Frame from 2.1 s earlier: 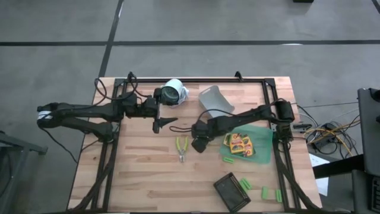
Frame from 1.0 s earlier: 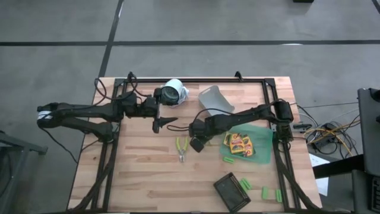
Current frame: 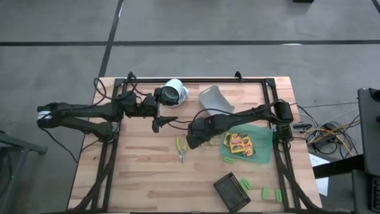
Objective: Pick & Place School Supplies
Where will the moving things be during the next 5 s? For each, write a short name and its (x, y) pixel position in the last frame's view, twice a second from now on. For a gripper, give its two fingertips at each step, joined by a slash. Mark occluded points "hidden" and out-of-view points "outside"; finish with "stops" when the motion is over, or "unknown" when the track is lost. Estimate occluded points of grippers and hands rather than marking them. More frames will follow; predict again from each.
yellow-handled pliers: (206, 139) (206, 139) (206, 139) (205, 139) hidden hidden hidden hidden hidden (218, 107) (218, 107)
robot's right gripper: (199, 140)/(201, 139) (200, 142)/(202, 141) (201, 147)/(203, 146) (201, 146)/(202, 145) (199, 143)/(200, 142) (205, 127)/(206, 126) (209, 111)/(210, 110) (213, 106)/(214, 105) (216, 111)/(217, 110) (218, 115)/(219, 115) (212, 111)/(215, 109)

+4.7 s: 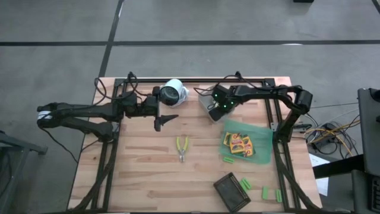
robot's left gripper: (178, 101)/(179, 115) (178, 101)/(179, 115) (177, 99)/(178, 114) (176, 98)/(177, 113) (168, 97)/(168, 113) (160, 103)/(158, 118) (163, 104)/(162, 120) (167, 106)/(166, 121) stops
robot's right gripper: (217, 114)/(219, 113) (209, 108)/(213, 106) (204, 108)/(208, 107) (200, 120)/(203, 119) (195, 130)/(199, 129) (193, 127)/(195, 127) (192, 127)/(194, 126) (190, 126)/(191, 126) (190, 126)/(192, 125) (190, 126)/(192, 126) (189, 137)/(191, 137)

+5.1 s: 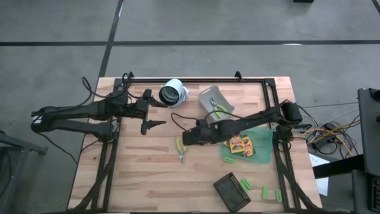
yellow-handled pliers: (182, 149) (182, 149) (182, 149) (182, 149) (182, 149) (183, 149) (185, 151) (191, 147) (198, 133) (208, 113) (211, 106)
robot's right gripper: (190, 140)/(192, 140) (184, 145)/(188, 145) (183, 144)/(188, 143) (182, 144)/(187, 144) (183, 145)/(188, 145) (185, 146)/(188, 146) (186, 146)/(187, 146) (190, 142)/(191, 142) (196, 126)/(197, 126) (203, 109)/(204, 108) (207, 99)/(208, 98)

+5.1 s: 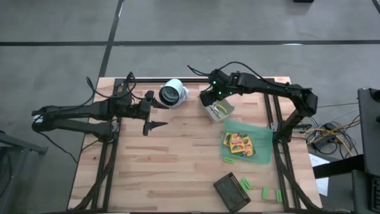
robot's right gripper: (208, 98)/(209, 98) (212, 101)/(213, 100) (214, 104)/(217, 104) (211, 99)/(214, 99) (212, 98)/(216, 96) (216, 123)/(219, 121) (220, 150)/(222, 146) (225, 159)/(226, 155) (226, 161)/(226, 156) (230, 167)/(230, 162) (238, 163)/(239, 158)

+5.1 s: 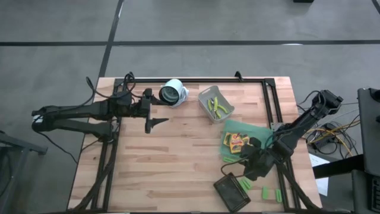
green basket with crayon boxes: (246, 141) (246, 141) (246, 141) (246, 139) (246, 133) (246, 125) (246, 120) stops
robot's right gripper: (239, 163)/(240, 158) (242, 161)/(243, 157) (244, 161)/(245, 157) (244, 158)/(245, 155) (241, 150)/(242, 148) (240, 140)/(241, 139) (240, 134)/(241, 133) (236, 133)/(237, 132) (231, 145)/(232, 143) (228, 160)/(230, 151) (228, 160)/(231, 152)

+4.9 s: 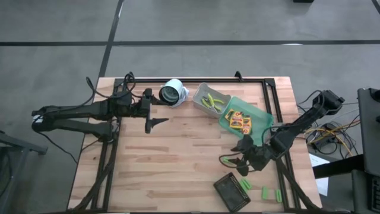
green battery pack: (229, 160) (229, 160) (228, 160) (228, 159) (228, 158) (228, 159) (228, 155) (228, 156) (231, 169) (233, 182) (231, 187)
robot's right gripper: (228, 161)/(231, 152) (228, 162)/(230, 154) (225, 167)/(227, 159) (226, 165)/(228, 157) (227, 163)/(228, 158) (227, 161)/(227, 160) (226, 156)/(227, 155) (228, 154)/(229, 153) (235, 171)/(235, 170) (235, 184)/(234, 183) (230, 190)/(230, 189)

